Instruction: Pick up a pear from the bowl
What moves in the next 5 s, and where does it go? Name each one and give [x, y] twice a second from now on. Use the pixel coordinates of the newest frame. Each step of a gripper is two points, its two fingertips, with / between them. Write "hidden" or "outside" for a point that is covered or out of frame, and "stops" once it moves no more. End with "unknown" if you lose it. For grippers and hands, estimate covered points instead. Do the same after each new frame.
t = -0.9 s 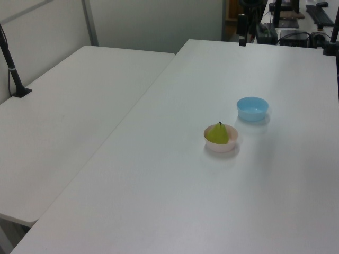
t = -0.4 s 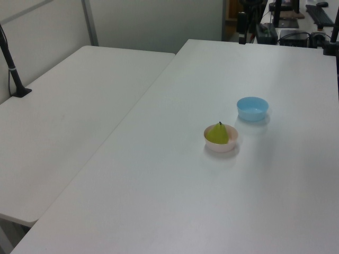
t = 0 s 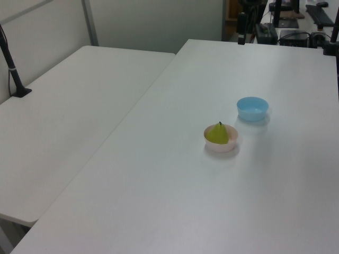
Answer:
green pear: [218, 135] [218, 135] [218, 135] [218, 135] [218, 135] [218, 135] [218, 135] [218, 136] [217, 137] [218, 131] [218, 114]
gripper: [249, 34]/[242, 44] [236, 54]/[233, 65] [227, 88]/[227, 101] [222, 107]/[223, 121] [221, 117]/[223, 132] [220, 123]/[222, 136] [219, 125]/[221, 138] [219, 127]/[221, 140] [219, 130]/[221, 142] [218, 129]/[220, 139] [222, 110]/[223, 120]

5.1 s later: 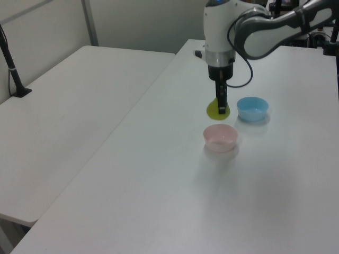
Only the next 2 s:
green pear: [218, 109] [215, 87] [216, 95] [219, 100] [219, 102]
gripper: [221, 104]/[222, 115] [219, 81]/[217, 89] [221, 91]/[217, 98] [223, 87]/[218, 99] [235, 54]/[227, 65]

